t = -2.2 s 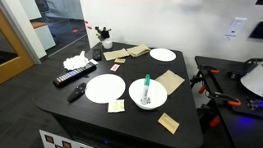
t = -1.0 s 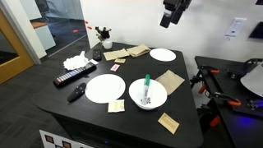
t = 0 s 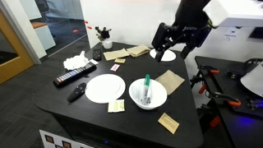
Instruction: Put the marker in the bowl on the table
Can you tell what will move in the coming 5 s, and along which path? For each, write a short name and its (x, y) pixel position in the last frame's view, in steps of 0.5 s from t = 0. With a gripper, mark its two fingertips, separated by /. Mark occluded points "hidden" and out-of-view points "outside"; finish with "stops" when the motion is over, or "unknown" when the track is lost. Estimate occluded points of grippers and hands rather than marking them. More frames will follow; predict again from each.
gripper: (181, 57)/(158, 60) (175, 66)/(152, 68) (174, 69)/(151, 70) (176, 72)/(152, 72) (171, 76)/(148, 76) (162, 80)/(143, 81) (158, 84)/(140, 85) (159, 87)/(141, 88) (158, 89)/(140, 90) (156, 91)/(139, 92) (149, 93)/(143, 93)

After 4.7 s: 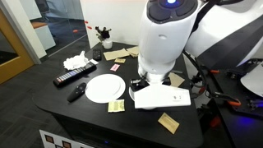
green-capped marker: hidden hidden hidden hidden (153, 64) (154, 52) (156, 40) (157, 38) (157, 47) (156, 52) (154, 54)
gripper: (154, 92)/(140, 93) (148, 93)/(143, 93) (148, 92)/(143, 93) (152, 80)/(146, 80) (155, 62)/(149, 63) (157, 41)/(152, 43) (158, 33)/(154, 35) (158, 40)/(156, 42) (159, 50)/(157, 51) (157, 53)/(156, 55) (155, 54)/(153, 56)

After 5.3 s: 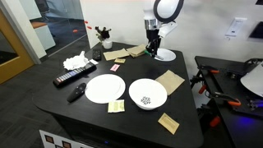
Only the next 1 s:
gripper: (155, 56)/(153, 57) (156, 57)/(153, 59) (155, 49)/(148, 56)

